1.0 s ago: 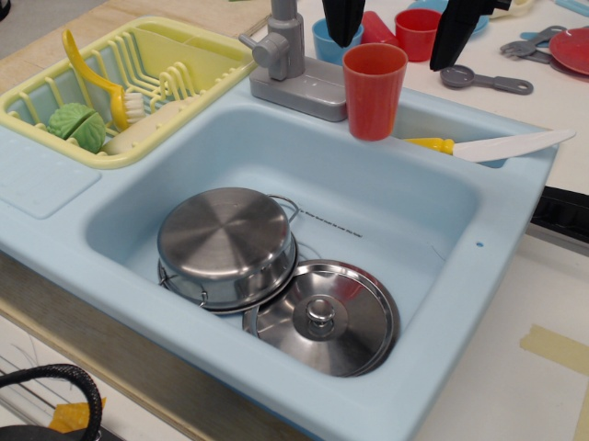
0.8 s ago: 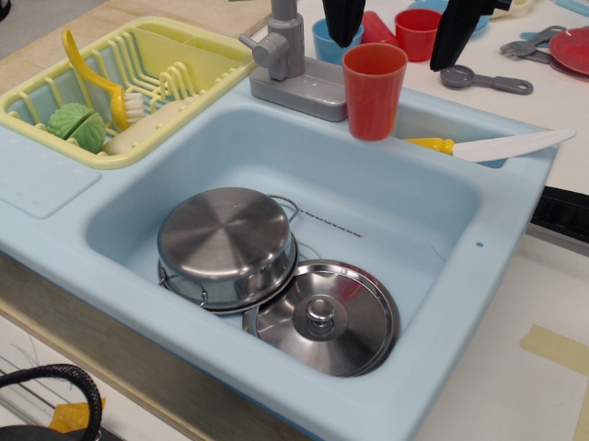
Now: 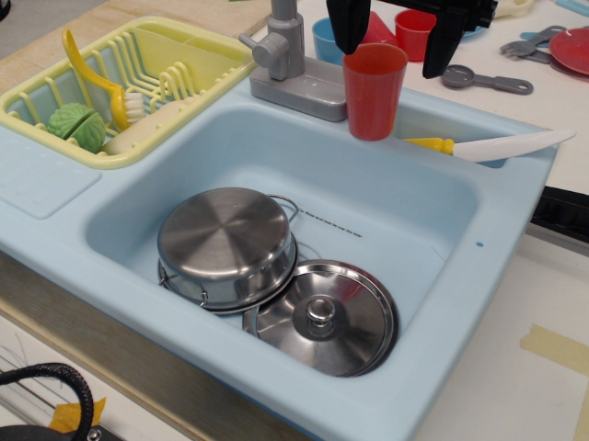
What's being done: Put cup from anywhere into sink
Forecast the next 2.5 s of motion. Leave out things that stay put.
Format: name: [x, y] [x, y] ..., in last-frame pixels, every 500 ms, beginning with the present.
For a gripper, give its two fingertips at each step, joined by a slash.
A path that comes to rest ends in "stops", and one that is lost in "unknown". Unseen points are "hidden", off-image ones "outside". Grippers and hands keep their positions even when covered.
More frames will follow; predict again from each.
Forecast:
tall red plastic cup: [374, 89] [371, 87] [365, 83] [371, 94] [377, 120] [379, 219]
black robot gripper: [349, 52]/[430, 76] [348, 73]/[421, 92] [360, 101]/[416, 116] [379, 115]/[413, 123] [396, 143]/[420, 146] [382, 176]/[443, 177]

